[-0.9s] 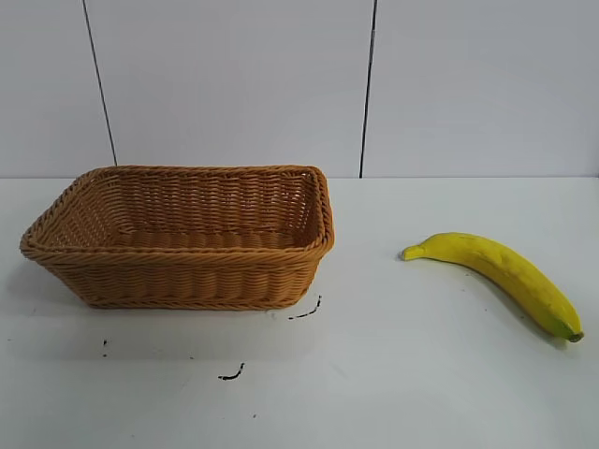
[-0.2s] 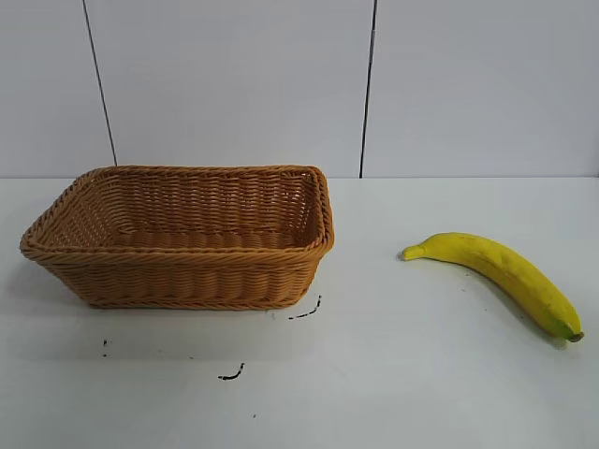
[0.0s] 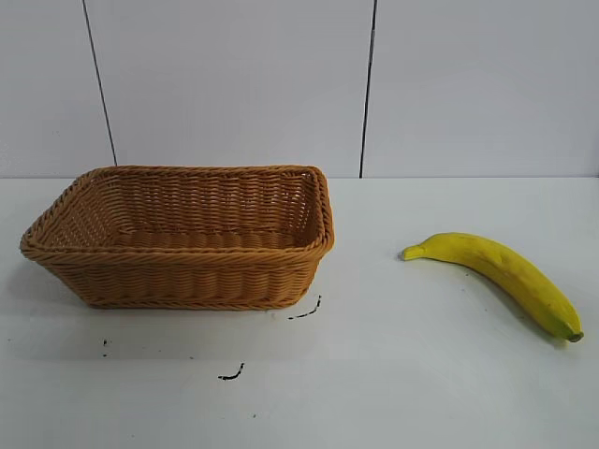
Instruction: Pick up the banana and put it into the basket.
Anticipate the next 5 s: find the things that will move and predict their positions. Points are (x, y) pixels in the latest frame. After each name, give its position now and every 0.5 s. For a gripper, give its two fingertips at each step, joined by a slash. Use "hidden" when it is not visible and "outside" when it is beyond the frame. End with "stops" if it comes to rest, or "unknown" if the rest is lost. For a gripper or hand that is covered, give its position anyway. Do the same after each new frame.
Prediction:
yellow banana: (505, 271) (505, 271) (505, 271) (505, 271) (505, 271) (505, 271) (505, 271) (505, 271) (506, 268) (517, 233) (508, 153)
black robot gripper: outside outside (572, 81)/(597, 58) (530, 169)/(597, 146) (518, 173)/(588, 149) (496, 219)/(563, 196) (473, 281)/(537, 258) (465, 290)/(528, 267) (472, 284)/(526, 263) (498, 246)/(536, 228) (495, 165)/(530, 148)

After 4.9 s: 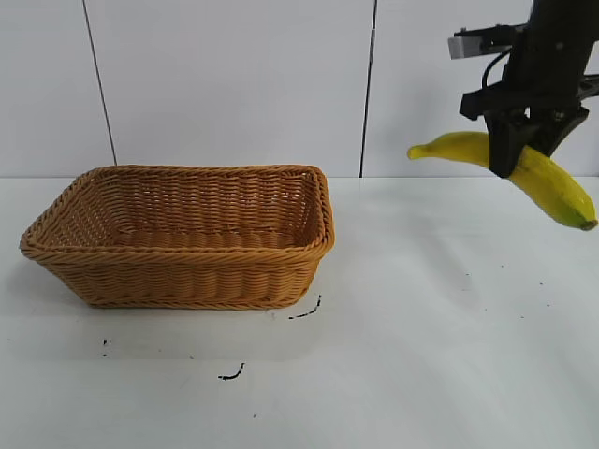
yellow banana: (516, 166) (462, 89) (337, 110) (212, 131) (190, 178) (196, 220) (200, 231) stops
black robot gripper: (503, 178)/(537, 161) (453, 101)/(487, 83) (331, 124)/(358, 106) (209, 147)/(230, 128) (181, 194)/(201, 176) (174, 185)/(218, 147) (218, 123)/(291, 102) (376, 94)/(452, 88) (448, 93)/(529, 90) (493, 92)/(578, 91) outside

